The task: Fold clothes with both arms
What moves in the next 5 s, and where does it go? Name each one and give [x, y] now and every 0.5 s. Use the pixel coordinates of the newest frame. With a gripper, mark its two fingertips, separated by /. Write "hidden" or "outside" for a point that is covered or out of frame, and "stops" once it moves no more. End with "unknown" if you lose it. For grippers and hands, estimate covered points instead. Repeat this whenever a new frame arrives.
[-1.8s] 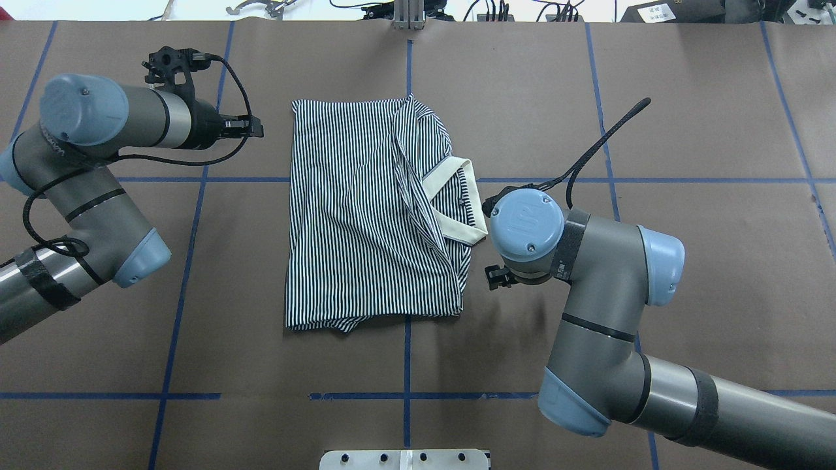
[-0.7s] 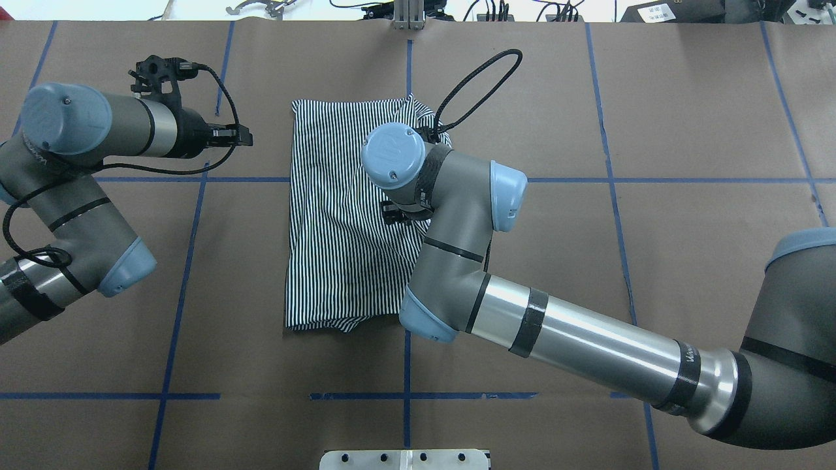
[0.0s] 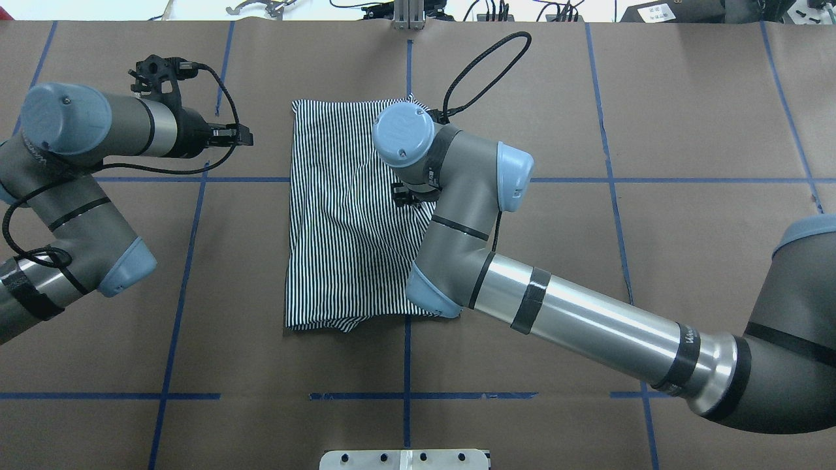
robot's left gripper: [232, 141]/[253, 140] [234, 139]/[255, 138] [236, 138]/[257, 137] [239, 137]/[259, 136] [240, 137]/[261, 136] [240, 137]/[261, 135] [240, 137]/[260, 136] [240, 137]/[260, 136] [243, 140]/[263, 137] [294, 213]/[315, 204] [294, 302]/[319, 290]
robot's right gripper: [422, 204]/[466, 195] [467, 196]/[512, 186] [425, 176]/[472, 173] [404, 194]/[449, 201] [423, 243]/[457, 264] [436, 267]/[465, 291] [439, 284]/[462, 303] [440, 295]/[452, 304] [444, 297]/[446, 298] [451, 296]/[452, 297] [452, 297]/[454, 298]

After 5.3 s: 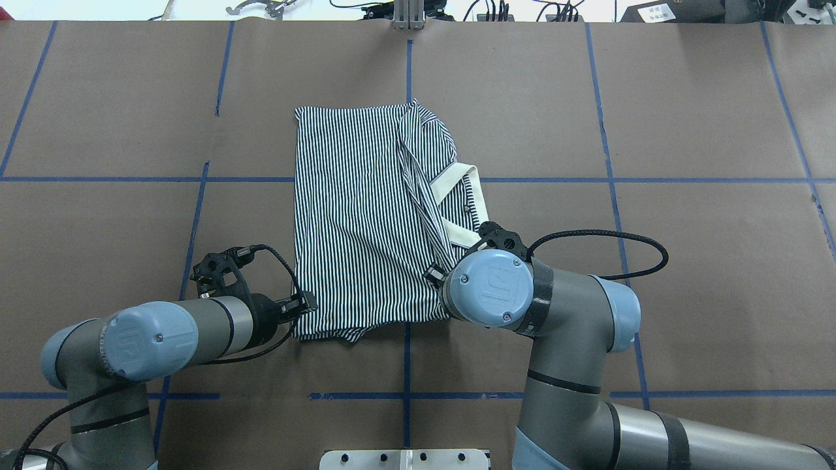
striped shirt with white collar: [380, 223] [380, 223] [380, 225] [381, 224] [381, 209] [381, 185] [382, 180] [383, 175] stops
robot's left gripper: [291, 314]/[316, 303] [290, 320]/[313, 311] [305, 323]/[305, 323] [309, 330]/[309, 330] [321, 231]/[322, 231] [314, 148]/[315, 147] [300, 119]/[301, 119] [276, 83]/[298, 77] [325, 117]/[329, 116] [360, 171]/[360, 171] [361, 152]/[361, 152]
robot's right gripper: [452, 297]/[454, 298] [451, 297]/[453, 298] [451, 296]/[452, 297] [457, 293]/[458, 295] [452, 205]/[453, 206] [429, 135]/[430, 136] [430, 117]/[436, 125] [432, 67]/[461, 101] [457, 55]/[487, 90] [476, 59]/[507, 93] [488, 75]/[520, 108]

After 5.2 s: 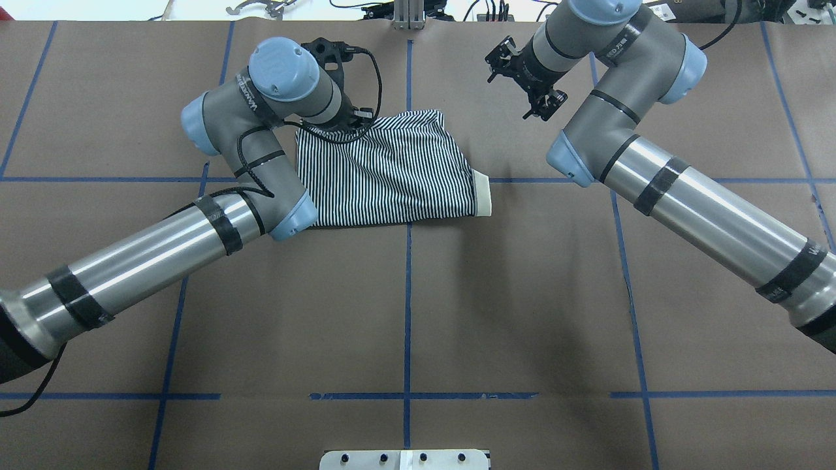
robot's left gripper: [354, 129]/[354, 129] [320, 59]/[320, 59] [240, 45]/[240, 45] [61, 8]/[61, 8] outside outside outside outside outside outside outside
robot's right gripper: [492, 82]/[524, 115] [493, 94]/[526, 126] [539, 79]/[573, 111] [683, 85]/[726, 100] [811, 136]/outside outside outside outside stops

